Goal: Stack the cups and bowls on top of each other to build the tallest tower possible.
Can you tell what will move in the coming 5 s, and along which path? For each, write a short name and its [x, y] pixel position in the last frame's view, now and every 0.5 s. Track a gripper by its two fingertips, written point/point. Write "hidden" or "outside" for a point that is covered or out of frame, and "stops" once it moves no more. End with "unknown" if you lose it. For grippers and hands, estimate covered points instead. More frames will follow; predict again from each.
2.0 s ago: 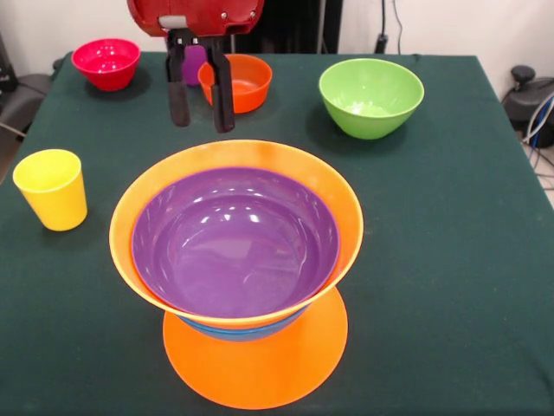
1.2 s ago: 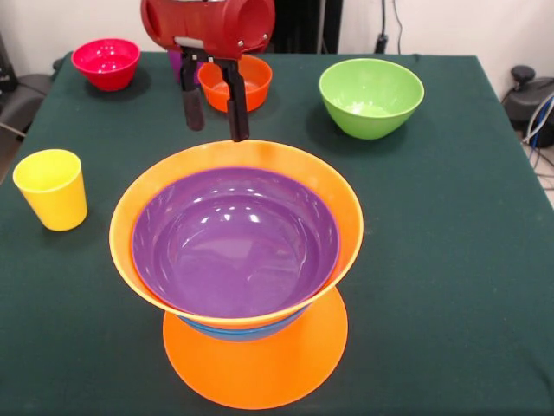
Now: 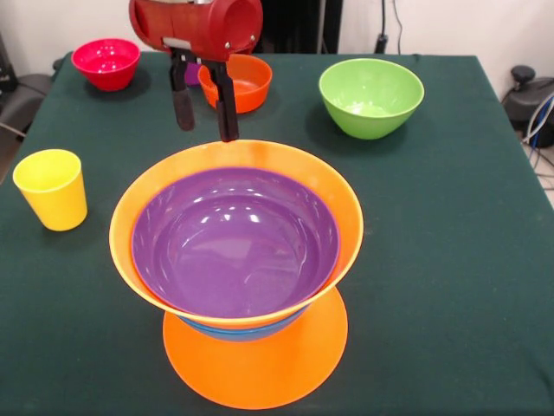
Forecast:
gripper: [224, 138]/[193, 129] [231, 111]/[199, 102] [262, 107]/[231, 99] [321, 115]/[288, 109] [388, 108]/[354, 101] [420, 105]/[389, 97] [402, 112]/[374, 103] [408, 121]/[383, 111] [409, 123]/[387, 112] [397, 123]/[378, 111] [393, 124]/[374, 112]

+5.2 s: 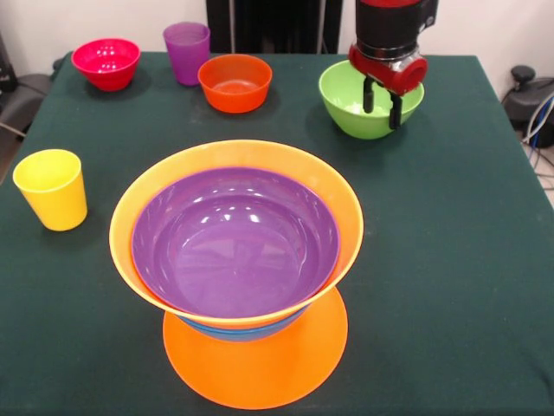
green bowl: [371, 97] [370, 95] [367, 92] [364, 89] [332, 81] [311, 55] [277, 42] [238, 41] [197, 52] [162, 95] [157, 124]
gripper: [391, 127]/[372, 114] [378, 135]/[361, 122] [374, 138]/[361, 128] [374, 123]/[369, 120] [362, 96]/[362, 96] [342, 73]/[342, 73] [311, 62]/[311, 62] [281, 64]/[281, 64] [241, 81]/[241, 81] [214, 136]/[214, 136] [214, 173]/[214, 173]

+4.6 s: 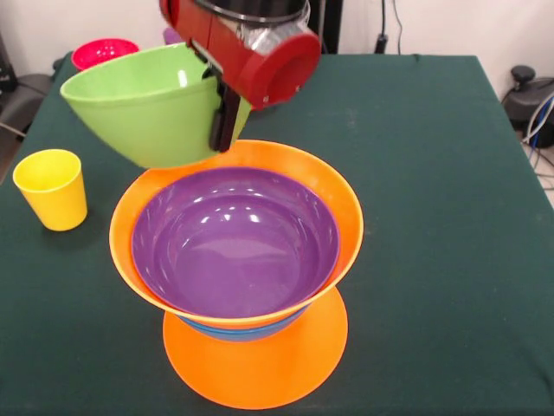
green bowl: [157, 103] [157, 129] [169, 127] [197, 126] [208, 165] [209, 198] [209, 219] [209, 216] [217, 216] [230, 224] [240, 232]
gripper: [212, 145]/[212, 145] [215, 178]/[215, 178] [226, 176]/[226, 176] [267, 168]/[267, 168] [274, 205]/[274, 205] [260, 263]/[260, 263] [264, 267]/[264, 267] [263, 262]/[263, 262] [273, 264]/[273, 264] [288, 264]/[288, 264] [310, 285]/[274, 250]

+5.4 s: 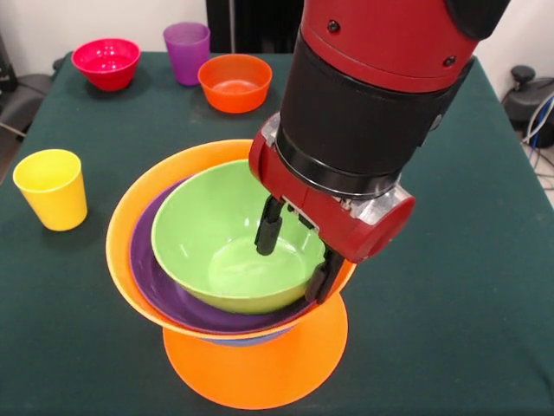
gripper: [308, 294]/[271, 258] [308, 297]/[271, 261] [315, 289]/[277, 253] [324, 279]/[285, 242] [317, 283]/[278, 245] [280, 277]/[246, 240] [269, 273]/[238, 238] [264, 274]/[236, 240] [234, 276]/[208, 243] [229, 274]/[205, 242] [233, 271]/[208, 239]

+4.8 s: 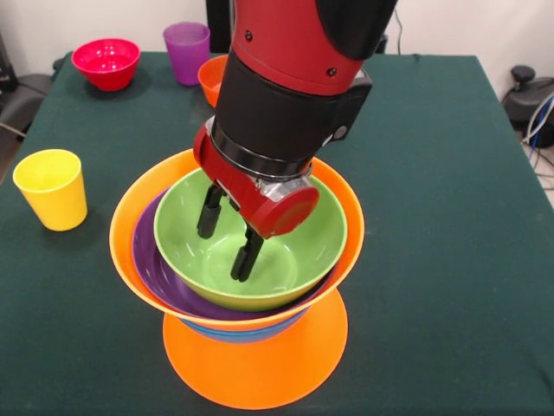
gripper: [233, 273]/[209, 241] [232, 270]/[207, 237] [235, 271]/[210, 239] [241, 274]/[216, 243] [243, 277]/[219, 246] [244, 275]/[220, 245] [242, 271]/[218, 240] [247, 267]/[223, 237] [249, 264]/[224, 234] [263, 263]/[237, 233] [281, 262]/[255, 233]

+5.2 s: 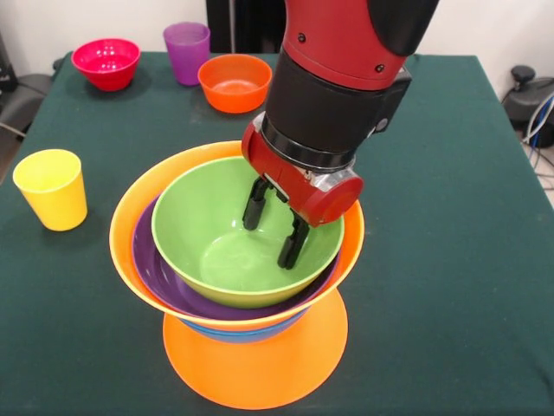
gripper: [280, 261]/[254, 232] [280, 262]/[254, 233] [278, 262]/[252, 233] [278, 261]/[252, 233] [278, 261]/[252, 232] [276, 255]/[251, 227] [274, 253]/[249, 225] [274, 254]/[249, 226] [274, 254]/[249, 225] [275, 245]/[250, 217] [275, 220]/[249, 191]

